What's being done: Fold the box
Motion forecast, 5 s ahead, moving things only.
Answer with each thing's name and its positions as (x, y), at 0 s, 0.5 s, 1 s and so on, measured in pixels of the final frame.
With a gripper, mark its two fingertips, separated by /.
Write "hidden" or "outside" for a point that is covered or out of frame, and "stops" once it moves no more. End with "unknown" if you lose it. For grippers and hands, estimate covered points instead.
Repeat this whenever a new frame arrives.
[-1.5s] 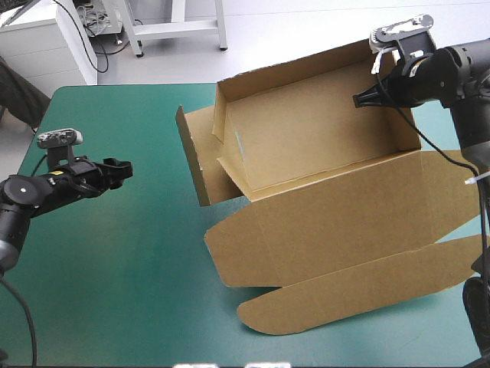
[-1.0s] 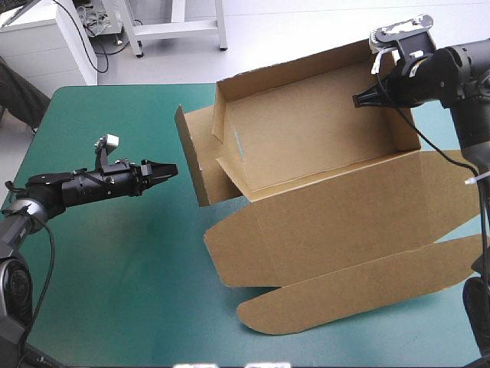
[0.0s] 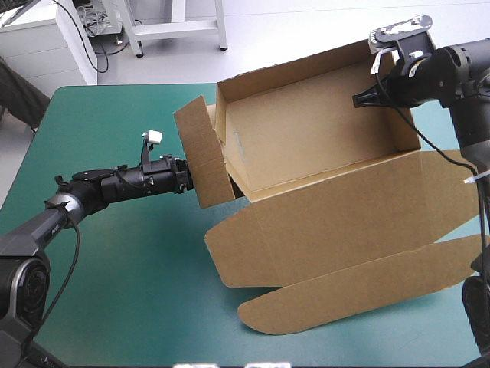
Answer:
brown cardboard box: (326, 189) (322, 193) (318, 197) (310, 202) (289, 206) (278, 211) (273, 222) (272, 230) (272, 230) (280, 232) (292, 232)
left gripper: (216, 166)/(217, 172) (222, 155)/(223, 160) (228, 143)/(229, 149) (230, 134)/(231, 140) (217, 134)/(218, 140) (201, 137)/(200, 143) (193, 147)/(189, 150) (207, 159)/(201, 160) (209, 160)/(202, 161) (223, 166)/(201, 162) (230, 168)/(206, 169)
right gripper: (389, 107)/(397, 106) (380, 110)/(388, 109) (371, 113)/(379, 112) (359, 117)/(367, 116) (336, 123)/(344, 121) (325, 126)/(332, 124) (317, 135)/(325, 134) (316, 153)/(323, 152) (314, 154)/(322, 153) (304, 161)/(328, 155) (310, 156)/(337, 148)

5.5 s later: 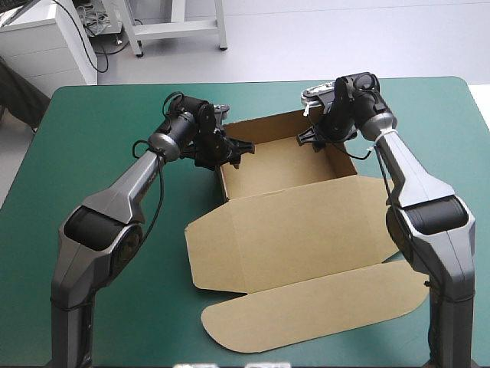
brown cardboard box: (299, 232) (299, 228) (298, 224) (297, 221) (294, 212) (292, 208) (306, 204) (360, 189) (387, 188) (411, 189) (417, 189)
left gripper: (237, 166)/(211, 169) (236, 158)/(210, 160) (234, 150)/(209, 152) (232, 142)/(208, 143) (218, 116)/(198, 125) (191, 123)/(173, 137) (153, 181)/(136, 194) (128, 270)/(122, 270) (123, 282)/(118, 280) (120, 286)/(116, 283) (119, 285)/(115, 282)
right gripper: (317, 150)/(344, 142) (319, 144)/(345, 136) (322, 137)/(347, 130) (324, 131)/(349, 124) (331, 130)/(354, 123) (330, 134)/(351, 128) (341, 142)/(359, 138) (414, 141)/(426, 141) (445, 132)/(457, 134) (472, 122)/(483, 125) (416, 126)/(433, 123)

